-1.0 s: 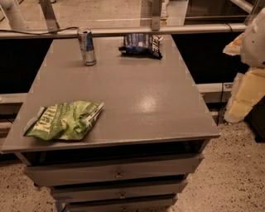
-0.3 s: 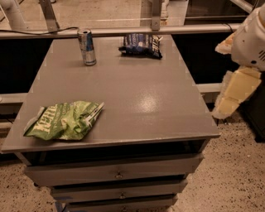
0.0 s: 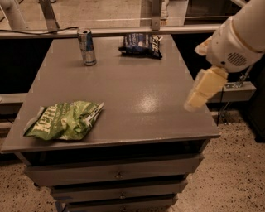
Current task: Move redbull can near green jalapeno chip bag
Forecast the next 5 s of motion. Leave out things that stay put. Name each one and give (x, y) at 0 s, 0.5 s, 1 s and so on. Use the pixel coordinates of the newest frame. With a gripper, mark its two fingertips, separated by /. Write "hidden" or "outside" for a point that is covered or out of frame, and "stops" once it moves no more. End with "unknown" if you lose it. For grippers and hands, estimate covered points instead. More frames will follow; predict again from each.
Red Bull can: (87, 47) (87, 47) (87, 47) (87, 47) (87, 47) (87, 47) (87, 47) (87, 47) (87, 47) (90, 44) (92, 41)
robot gripper with yellow fingers: (187, 108)/(196, 50) (150, 85)/(167, 39) (116, 63)/(142, 22) (115, 59)/(140, 21) (109, 58)/(138, 20) (94, 56)/(125, 23) (82, 54)/(117, 27) (78, 54)/(109, 32) (75, 53)/(102, 35) (80, 46)/(96, 38) (82, 42)/(98, 35)

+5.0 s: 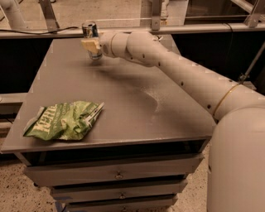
Red Bull can: (92, 41) (94, 40) (92, 48) (90, 60) (93, 73) (95, 82) (96, 84) stops
robot gripper with yellow fingers: (82, 42)/(98, 35) (83, 41)/(99, 34) (80, 48)/(98, 40) (77, 60)/(98, 52) (79, 74)/(100, 65) (82, 84)/(103, 75) (82, 87)/(104, 77) (81, 90)/(105, 76) (75, 99)/(111, 73) (82, 106)/(125, 74) (110, 109)/(152, 77)

